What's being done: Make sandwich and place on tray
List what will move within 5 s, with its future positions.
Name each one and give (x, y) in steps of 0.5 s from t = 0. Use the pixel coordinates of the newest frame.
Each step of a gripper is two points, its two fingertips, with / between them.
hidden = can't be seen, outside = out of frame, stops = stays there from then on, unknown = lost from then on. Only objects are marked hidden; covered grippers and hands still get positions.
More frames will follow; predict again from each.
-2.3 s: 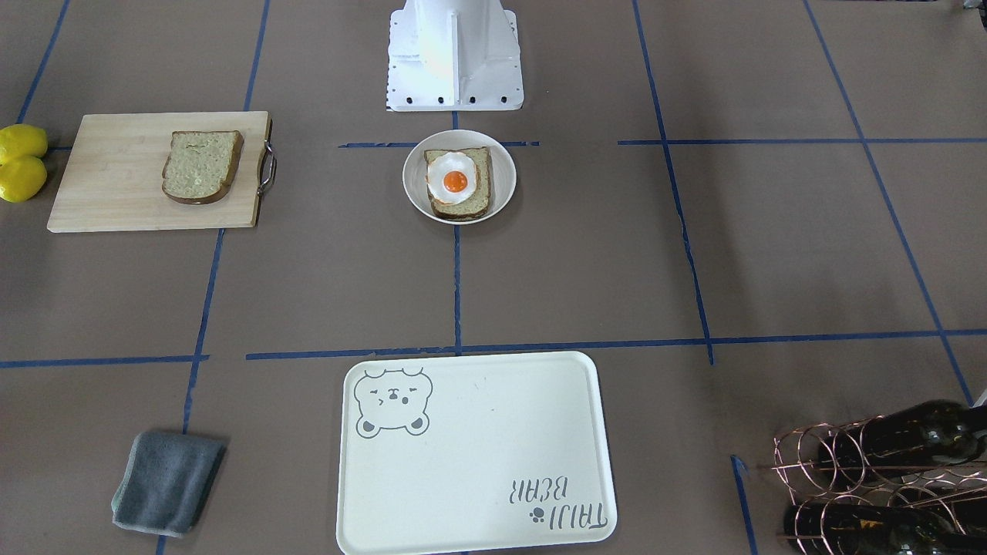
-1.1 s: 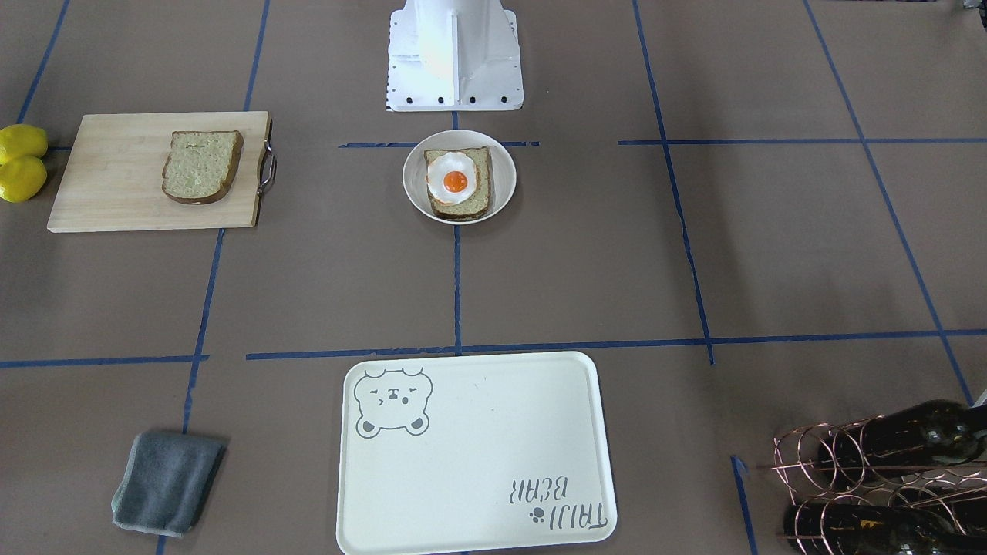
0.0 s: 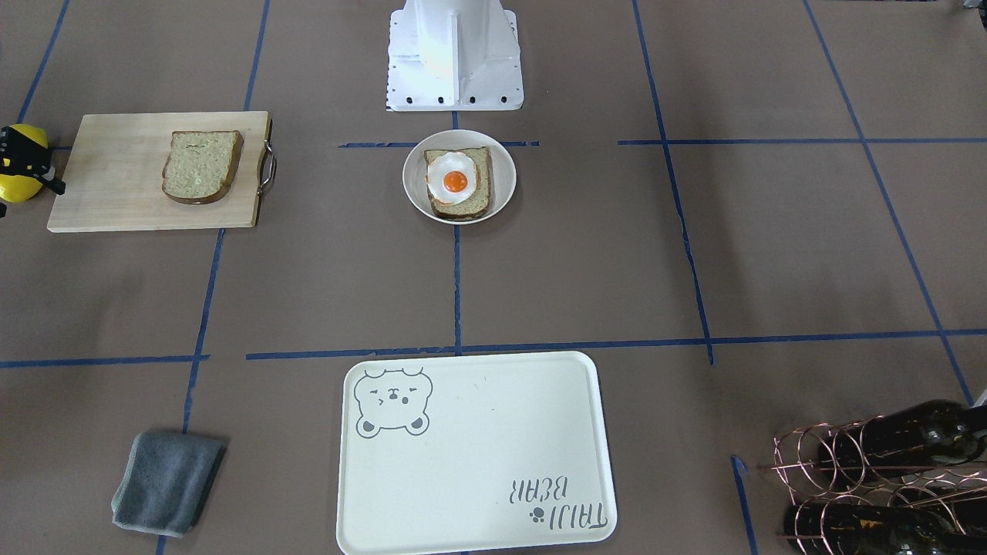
plain bread slice: (202, 165) (202, 165) (203, 165) (205, 165) (205, 165) (205, 165) (205, 165) (209, 163) (220, 159) (231, 155) (321, 161)
robot's right gripper: (61, 191)/(5, 213) (119, 171)/(74, 186) (166, 176)/(129, 185) (191, 170)/(163, 178) (183, 171)/(164, 176) (182, 170)/(164, 175) (186, 169)/(169, 173) (180, 171)/(174, 172) (181, 169)/(178, 170) (211, 155)/(208, 156) (286, 162)/(283, 163)

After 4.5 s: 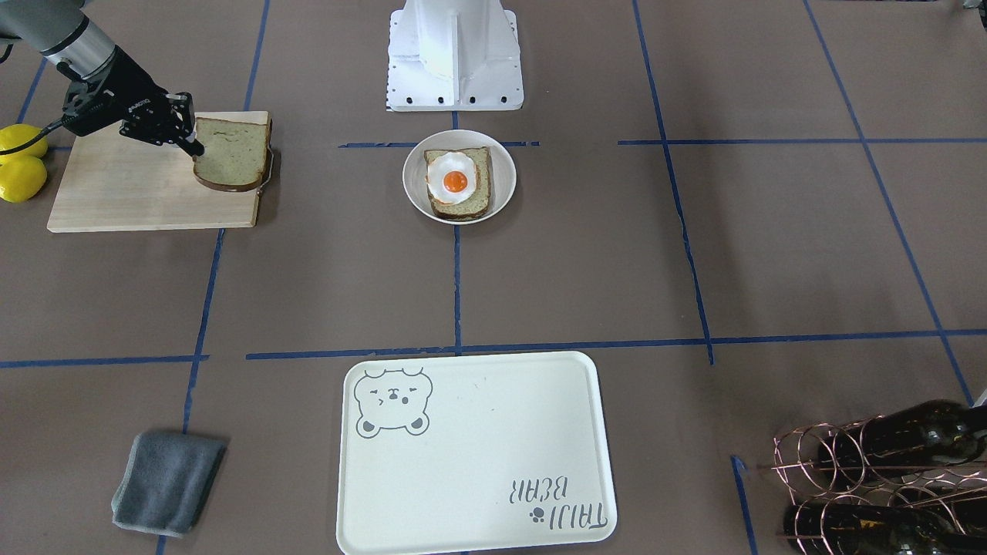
plain bread slice: (231, 154) (328, 162) (400, 166) (457, 168) stops
robot's left gripper: outside outside outside outside outside outside outside outside outside outside (955, 226)/(895, 197)
robot's right gripper: (215, 155)/(212, 155) (293, 163)/(291, 164) (398, 169)/(396, 171) (433, 170)/(431, 171) (434, 171)/(432, 172) (435, 173)/(427, 176) (425, 183)/(379, 197) (320, 235)/(262, 251) (84, 254)/(10, 281) outside outside

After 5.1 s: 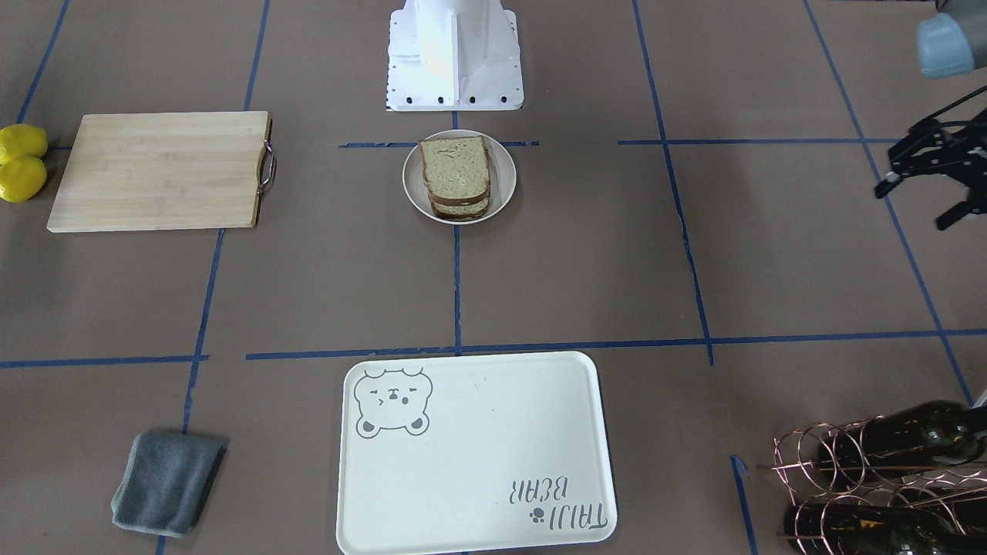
plain bread slice: (455, 170) (455, 170) (455, 170) (455, 170) (455, 170) (455, 170) (455, 174) (455, 185) (458, 248) (453, 345) (457, 396)
round white plate: (460, 176) (460, 176) (460, 176) (460, 176) (460, 176) (460, 176) (460, 181) (461, 193) (469, 259) (468, 354) (473, 406)
bread slice with egg topping: (458, 182) (458, 182) (458, 182) (458, 182) (458, 182) (458, 182) (459, 187) (460, 199) (467, 266) (469, 363) (475, 412)
robot's left gripper: (914, 226)/(857, 197) (722, 214)/(675, 192) (614, 201)/(572, 185) (556, 191)/(520, 182) (532, 188)/(504, 182) (518, 187)/(508, 185) (511, 180)/(509, 180) (520, 195)/(518, 194) (533, 255)/(531, 255) (538, 362)/(536, 362) (546, 430)/(544, 430)

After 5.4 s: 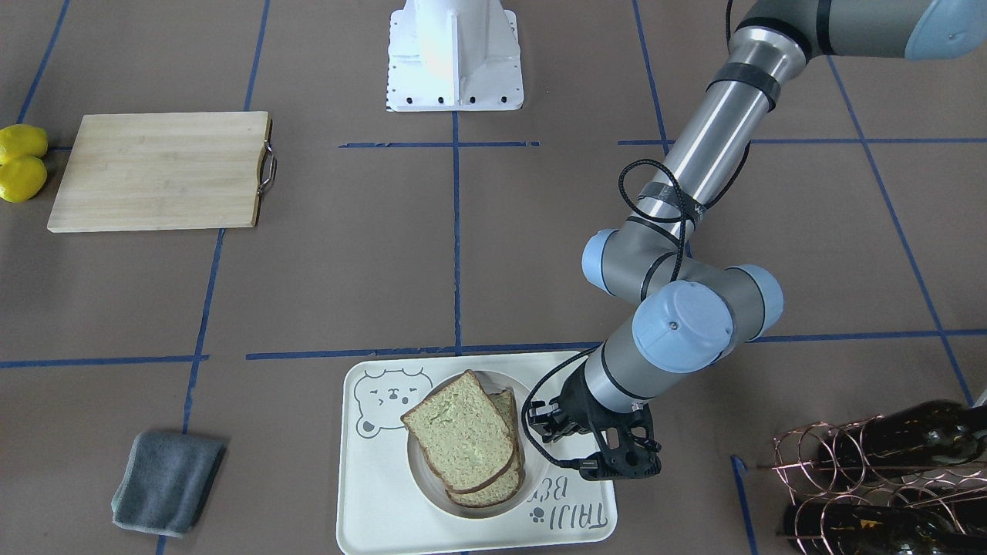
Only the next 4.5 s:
robot's left gripper: (549, 437)/(546, 437) (559, 437)/(531, 437) (568, 432)/(508, 427) (638, 375)/(577, 361) (813, 308)/(747, 284) outside/(941, 227) outside/(984, 180) outside outside outside

